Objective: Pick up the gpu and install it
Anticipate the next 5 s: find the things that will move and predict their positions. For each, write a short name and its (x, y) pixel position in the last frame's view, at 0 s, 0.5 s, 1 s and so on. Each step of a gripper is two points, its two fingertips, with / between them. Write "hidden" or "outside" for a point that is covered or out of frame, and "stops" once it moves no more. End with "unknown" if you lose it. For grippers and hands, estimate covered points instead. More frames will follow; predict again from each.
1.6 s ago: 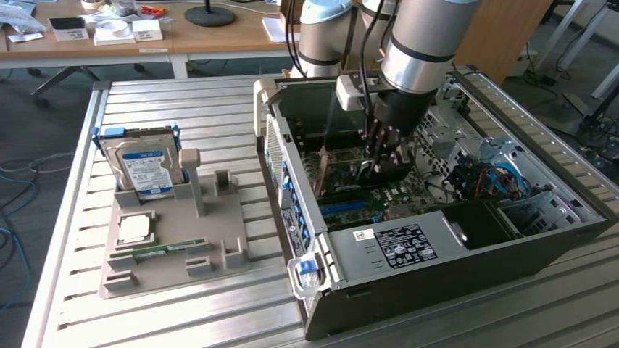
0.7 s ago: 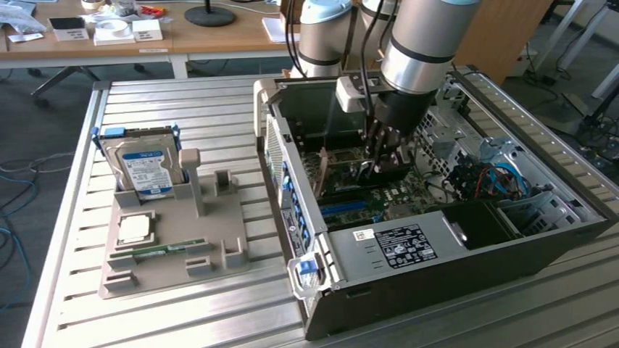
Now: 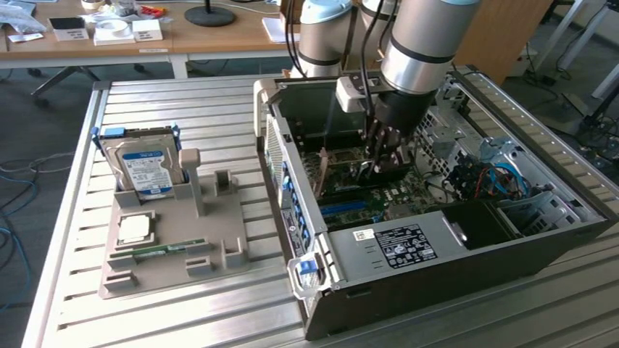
graphics card with metal bracket: (362, 176) (360, 177) (358, 178) (356, 181) (354, 182) (352, 183) (351, 183) stops
gripper: (369, 168)/(372, 176) (366, 168)/(370, 176) (366, 170)/(369, 178) (365, 173)/(368, 180) (361, 173)/(365, 181) (361, 175)/(364, 183) (359, 176)/(363, 184) (359, 176)/(362, 184) stops

